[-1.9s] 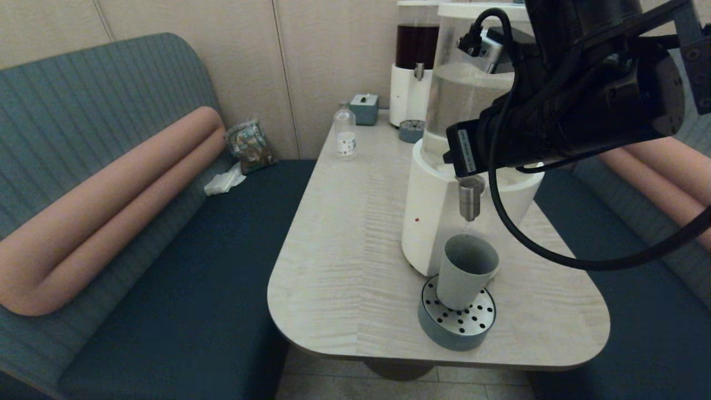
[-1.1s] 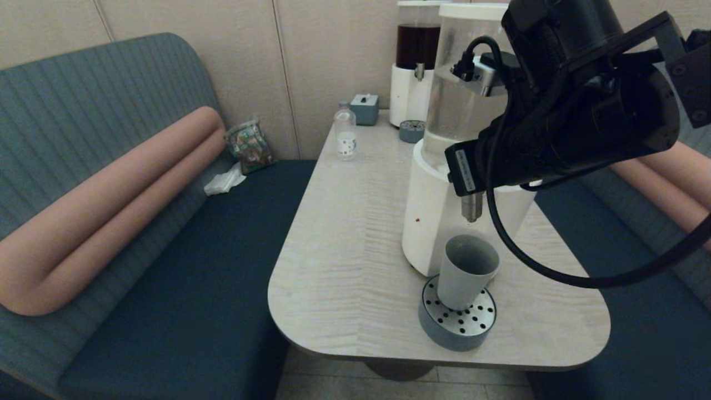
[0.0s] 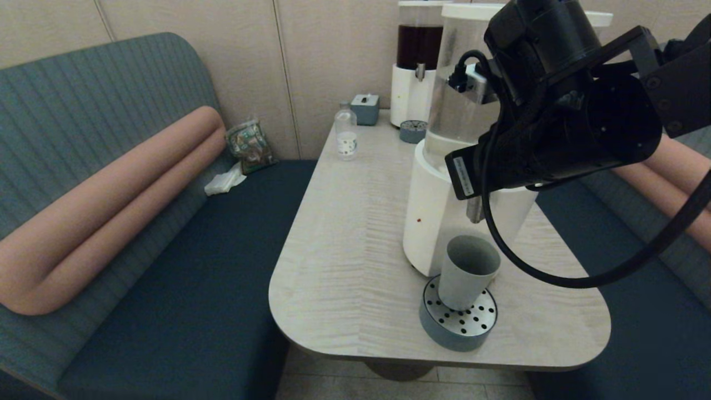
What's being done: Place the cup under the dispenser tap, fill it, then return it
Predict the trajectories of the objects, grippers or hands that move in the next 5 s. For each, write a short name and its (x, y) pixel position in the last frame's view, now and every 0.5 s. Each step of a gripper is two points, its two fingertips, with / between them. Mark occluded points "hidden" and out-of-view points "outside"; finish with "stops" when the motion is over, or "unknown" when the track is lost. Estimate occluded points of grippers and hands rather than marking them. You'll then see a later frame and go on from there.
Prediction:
robot's right gripper: (466, 176)/(468, 176) (472, 176)/(474, 175) (468, 172)/(470, 171) (447, 122)/(448, 122) outside outside outside outside outside outside outside

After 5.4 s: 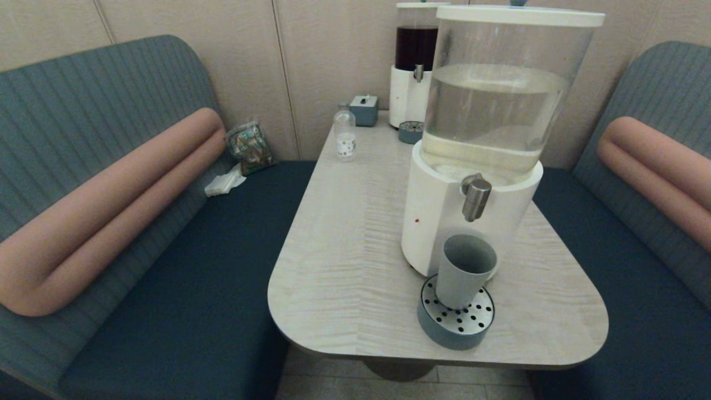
robot's left gripper: outside outside (98, 164)/(99, 164) (254, 218)/(255, 219) (285, 245)/(286, 246) (310, 236)/(310, 237) (314, 233)/(323, 246) (332, 232)/(352, 266) (408, 236)/(442, 285) (422, 243)/(459, 293) (438, 241)/(477, 291)

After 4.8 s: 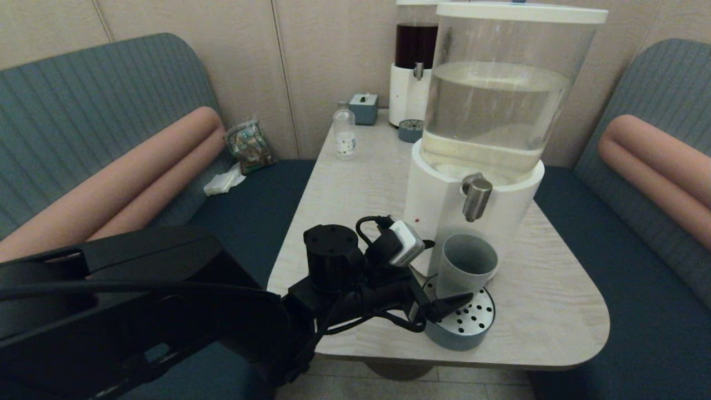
grey-green cup: (467, 271) (467, 271) (467, 271) (463, 267) (445, 260) (421, 254) (384, 236) (343, 215) (319, 204) (320, 209) (320, 212)
robot's left gripper: (432, 242)/(470, 292) (444, 239)/(483, 287) (448, 246)/(488, 293) (456, 247)/(482, 276) (453, 252)/(479, 281) (427, 247)/(454, 273) (342, 194)/(367, 208) (314, 179)/(336, 189) (314, 196)/(338, 206) (311, 200)/(341, 212) (293, 217)/(330, 230)

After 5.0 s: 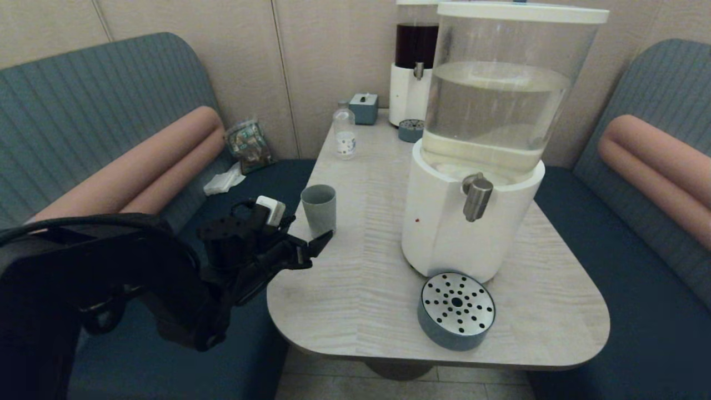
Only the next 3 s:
robot's left gripper: (293, 217)/(330, 230) (262, 200)/(290, 210) (98, 178)/(99, 178) outside outside outside outside

